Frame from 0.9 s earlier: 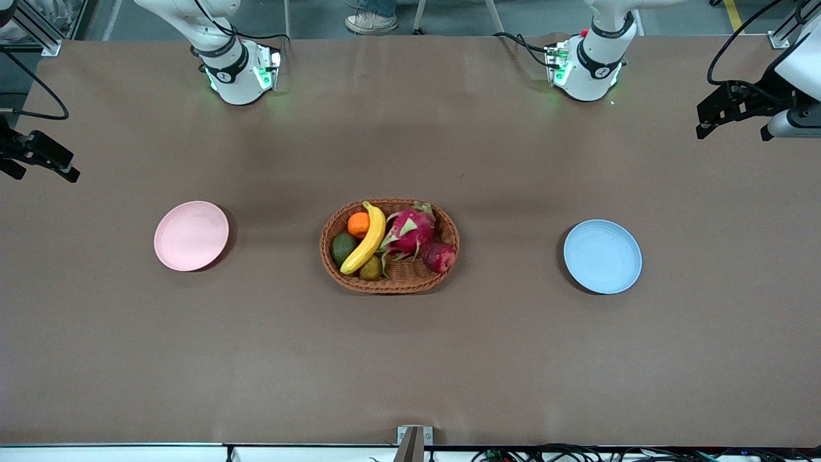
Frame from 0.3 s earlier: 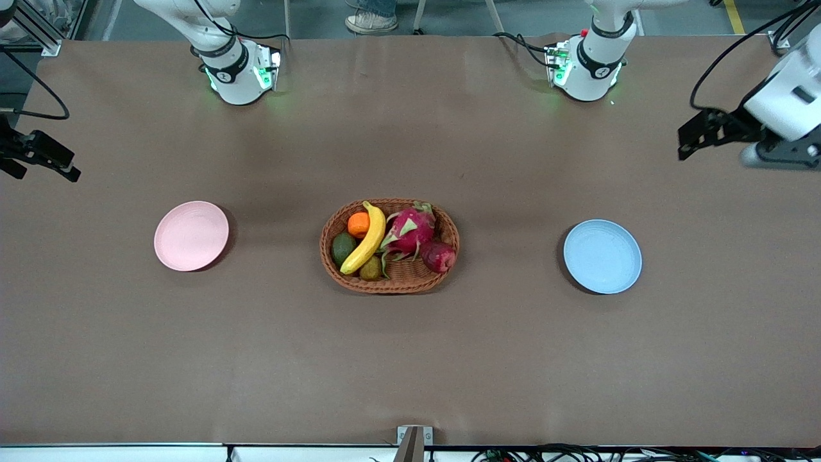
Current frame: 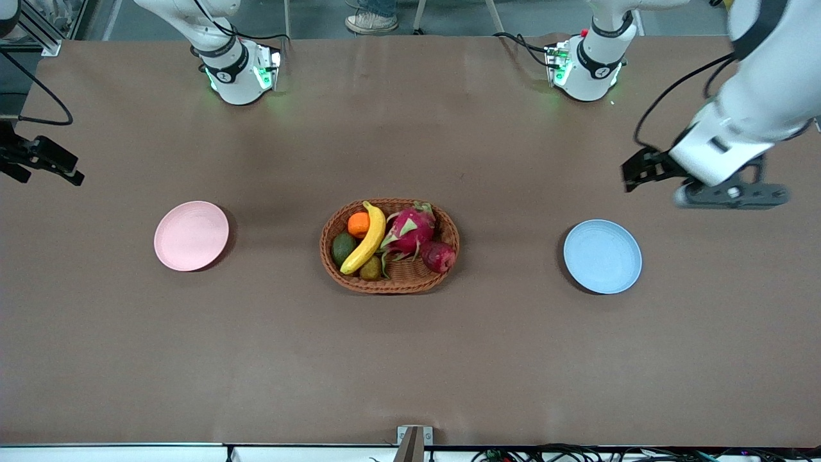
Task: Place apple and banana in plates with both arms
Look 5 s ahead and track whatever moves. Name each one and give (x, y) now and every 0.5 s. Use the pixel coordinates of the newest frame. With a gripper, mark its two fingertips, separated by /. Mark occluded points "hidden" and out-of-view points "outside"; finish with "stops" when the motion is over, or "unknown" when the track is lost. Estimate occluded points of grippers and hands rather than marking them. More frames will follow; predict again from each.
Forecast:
dark red apple: (439, 257) (439, 257) (439, 257) (439, 257) (440, 256) (441, 256) (486, 257) (555, 259) (593, 256) (601, 253) (603, 251)
robot's left gripper: (628, 188)/(680, 189) (524, 227)/(566, 216) (462, 242)/(495, 224) (431, 256)/(457, 232) (429, 263)/(453, 240) (430, 264)/(449, 245) (467, 264)/(489, 243) (557, 275)/(583, 257) (605, 273)/(632, 260) (602, 263)/(629, 252) (596, 261)/(622, 248)
robot's right gripper: (31, 180)/(80, 182) (113, 217)/(157, 213) (227, 244)/(265, 245) (297, 235)/(331, 246) (338, 243)/(365, 259) (350, 241)/(372, 255) (355, 241)/(375, 254) (355, 242)/(374, 255) (356, 242)/(374, 254) (360, 245)/(372, 252) (362, 247)/(374, 255)

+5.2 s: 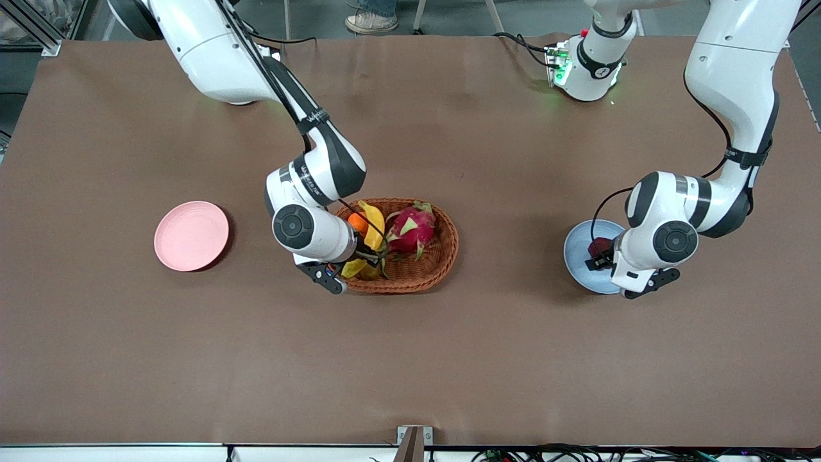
yellow banana: (368, 240) (274, 247) (171, 254) (168, 240) (183, 233) (194, 234) stops
robot's left gripper: (594, 261)/(623, 247) (607, 268)/(642, 251) (654, 239)/(702, 225) (689, 189)/(747, 180) (699, 156)/(755, 151) (688, 141)/(745, 137) (685, 142)/(742, 138) (677, 142)/(734, 139) stops
robot's right gripper: (361, 247)/(373, 254) (277, 253)/(292, 260) (163, 261)/(178, 264) (167, 242)/(181, 243) (180, 236)/(194, 237) (154, 235)/(188, 238) (53, 217)/(100, 222) (16, 207)/(67, 214) outside/(51, 204) (0, 196)/(53, 201) outside/(50, 191)

